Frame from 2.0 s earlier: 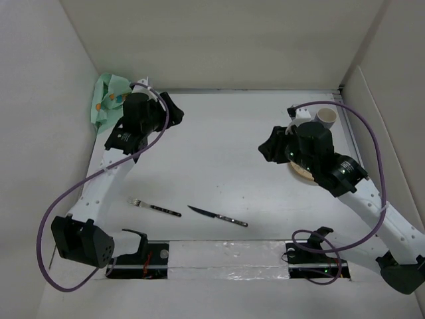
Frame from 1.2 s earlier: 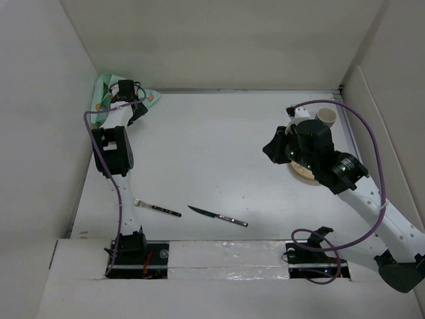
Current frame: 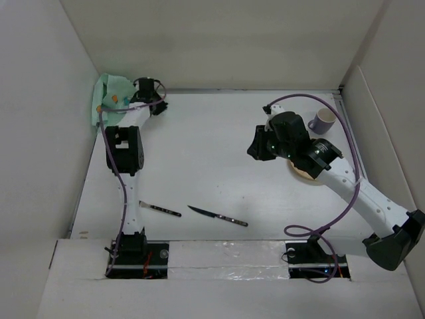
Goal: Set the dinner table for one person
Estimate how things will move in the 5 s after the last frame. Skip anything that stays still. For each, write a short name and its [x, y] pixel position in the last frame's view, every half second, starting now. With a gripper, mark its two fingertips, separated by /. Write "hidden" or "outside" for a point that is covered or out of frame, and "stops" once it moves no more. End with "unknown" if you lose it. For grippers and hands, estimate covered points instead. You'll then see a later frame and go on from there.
green patterned placemat: [117, 100] [227, 144] [242, 148] [242, 148] [242, 148] [242, 148] [242, 148] [241, 148] [238, 149] [237, 148] [245, 143]
robot's left gripper: [166, 108]/[167, 107] [246, 125]/[253, 123] [201, 140]/[209, 137] [180, 161]/[188, 156] [182, 156]/[188, 153] [182, 152]/[183, 151] [172, 160]/[173, 159] [180, 159]/[189, 156] [180, 154]/[182, 153] [166, 160]/[168, 159] [167, 157]/[179, 152]
robot's right gripper: [248, 151]/[250, 150] [265, 138]/[268, 138] [273, 152]/[273, 152] [268, 155]/[270, 155] [265, 162]/[270, 163] [245, 178]/[255, 177] [244, 171]/[244, 171] [241, 167]/[241, 167] [239, 163]/[239, 163] [252, 135]/[252, 135] [271, 120]/[282, 125]

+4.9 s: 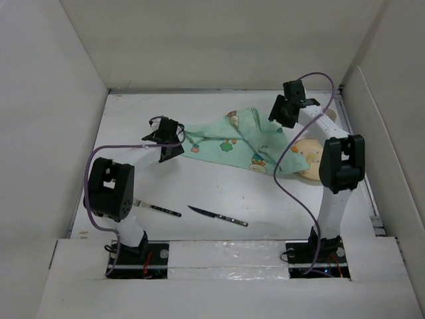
green patterned placemat: [244, 143] [247, 143] [243, 144] [234, 149] [231, 149] [227, 145] [234, 113] [221, 98] [209, 93] [215, 143] [217, 147]
robot's left gripper: [167, 157]/[178, 152] [176, 152]/[187, 149] [178, 150]/[180, 149] [163, 164]/[165, 164] [161, 166]/[163, 166] [164, 142]/[166, 141] [117, 50]/[119, 48] [145, 68]/[147, 66] [133, 95]/[134, 94] [148, 164]/[149, 162] [148, 178]/[149, 177]
robot's right gripper: [271, 121]/[282, 125] [269, 132]/[282, 136] [264, 137]/[277, 140] [283, 167]/[295, 174] [280, 171]/[287, 178] [282, 149]/[282, 149] [326, 72]/[326, 72] [280, 75]/[280, 75] [277, 93]/[277, 93] [267, 162]/[267, 162] [272, 175]/[272, 175]

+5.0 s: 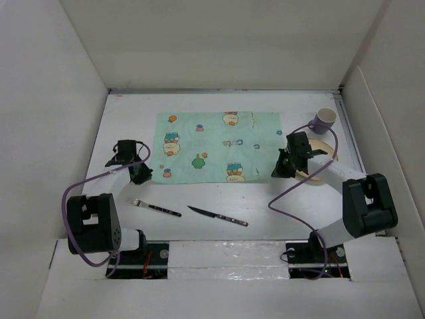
beige plate with bird design: [313, 159] [313, 159] [314, 159] [315, 156] [316, 154] [310, 137] [222, 139] [217, 146] [217, 152] stops
robot's left gripper: [148, 178]/[149, 177] [148, 182]/[150, 180] [145, 164]/[151, 159] [164, 152]/[171, 149] [166, 156]/[172, 152] [168, 152]/[174, 149] [164, 137]/[170, 134] [161, 141]/[168, 137] [161, 145]/[168, 142] [166, 136]/[168, 135] [172, 144]/[177, 141]
robot's right gripper: [272, 175]/[272, 175] [276, 181]/[277, 182] [297, 157]/[307, 164] [326, 174]/[330, 187] [323, 171]/[323, 171] [322, 150]/[322, 150] [240, 139]/[240, 139] [236, 147]/[236, 147] [235, 155]/[241, 159] [276, 128]/[276, 128] [336, 109]/[347, 119]

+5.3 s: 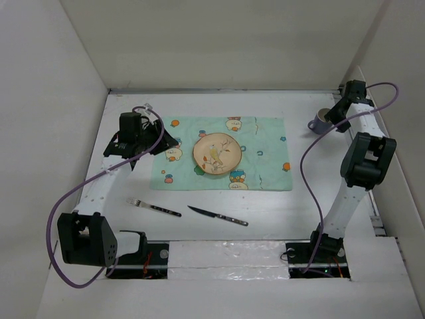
purple mug: [323, 121] [315, 117] [281, 108] [277, 118] stops
black-handled knife: [218, 216] [218, 216] [218, 216] [218, 216] [218, 216] [218, 216] [217, 215] [216, 215] [242, 166] [253, 146] [253, 151]
robot's left gripper: [172, 145]/[177, 142] [172, 145]/[177, 142] [172, 145]/[177, 142] [171, 145]/[176, 142] [171, 145]/[176, 142] [172, 141]/[174, 140] [168, 123]/[172, 121] [166, 124]/[170, 123] [167, 124]/[171, 122] [169, 138]/[173, 136] [169, 138]/[173, 136]
robot's right gripper: [330, 123]/[339, 130] [328, 125]/[328, 125] [292, 101]/[292, 101] [289, 119]/[289, 119] [286, 109]/[293, 111] [234, 168]/[242, 164] [222, 218]/[232, 208] [220, 218]/[220, 218] [240, 137]/[240, 137] [255, 151]/[255, 151] [254, 155]/[255, 155]

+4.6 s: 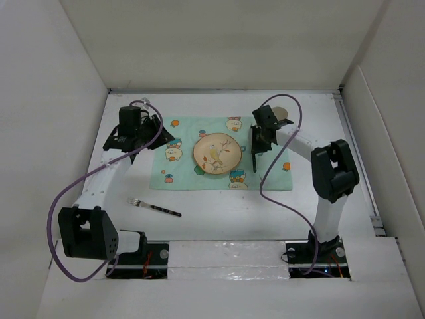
black-handled fork: [154, 207] [154, 207] [154, 207] [154, 207] [154, 207] [155, 207] [160, 208] [165, 206] [161, 199] [178, 163] [185, 142]
robot's left gripper: [169, 139]/[173, 137] [168, 139]/[173, 136] [155, 170]/[160, 166] [151, 204]/[157, 197] [157, 212]/[163, 205] [158, 208]/[163, 201] [163, 211]/[166, 205] [174, 216]/[178, 208] [171, 208]/[173, 205] [177, 151]/[180, 150] [176, 153]/[180, 153]
robot's right gripper: [255, 152]/[255, 152] [252, 155]/[256, 155] [245, 145]/[256, 145] [239, 166]/[249, 165] [242, 161]/[253, 160] [245, 153]/[255, 153] [247, 148]/[257, 148] [247, 149]/[257, 148] [248, 149]/[257, 148] [249, 149]/[259, 149] [265, 152]/[275, 153]

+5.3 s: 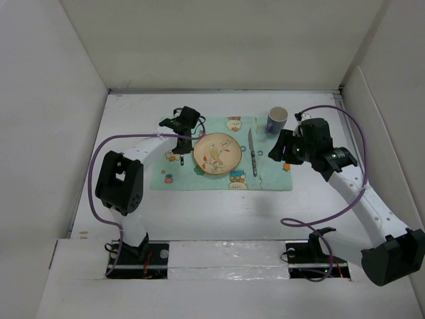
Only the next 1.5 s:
black-handled fork: [183, 141] [182, 150] stops
robot's left gripper: [180, 152]/[183, 152] [179, 162]/[183, 162] [181, 162]/[183, 162] [177, 153]/[185, 153]

